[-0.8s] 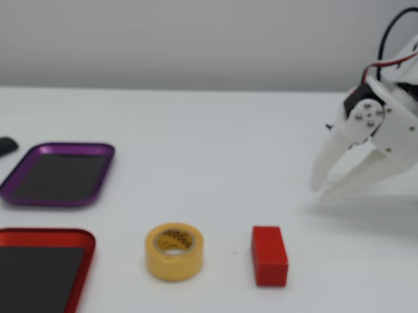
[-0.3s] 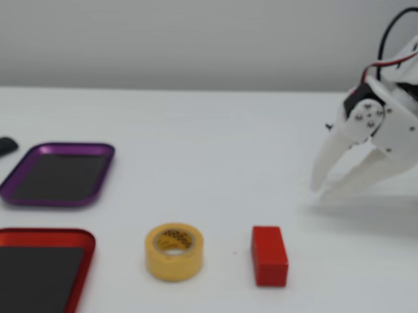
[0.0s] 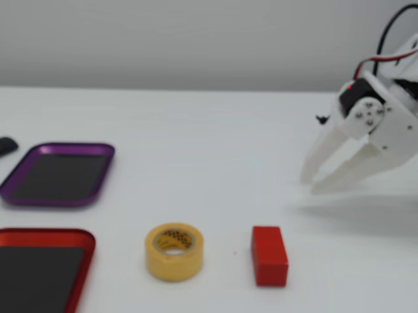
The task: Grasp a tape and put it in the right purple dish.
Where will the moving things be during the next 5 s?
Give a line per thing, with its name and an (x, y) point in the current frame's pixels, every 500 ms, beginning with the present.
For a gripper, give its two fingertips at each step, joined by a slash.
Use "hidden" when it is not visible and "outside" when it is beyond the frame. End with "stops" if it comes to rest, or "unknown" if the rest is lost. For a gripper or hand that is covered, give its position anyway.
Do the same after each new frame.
yellow tape roll: (174, 252) (174, 252) (174, 252) (174, 252) (174, 252) (182, 251) (188, 167) (170, 50) (126, 74) (74, 102) (57, 129)
white robot gripper: (304, 183)/(313, 192) (265, 151)/(288, 161) (211, 191)/(249, 199) (176, 228)/(223, 233) (178, 245)/(224, 251) (191, 252)/(226, 260) (198, 172)/(214, 189) (180, 58)/(185, 86) (136, 82)/(136, 105) (82, 110)/(88, 128) (71, 118)/(80, 133)

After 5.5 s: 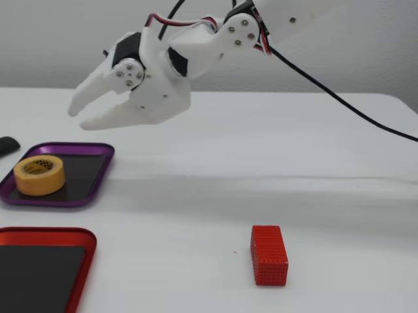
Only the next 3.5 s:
white robot gripper: (71, 115)/(82, 127) (160, 101)/(180, 125) (249, 87)/(279, 123) (287, 125)/(311, 152) (313, 176)/(326, 190) (324, 196)/(332, 205) stops

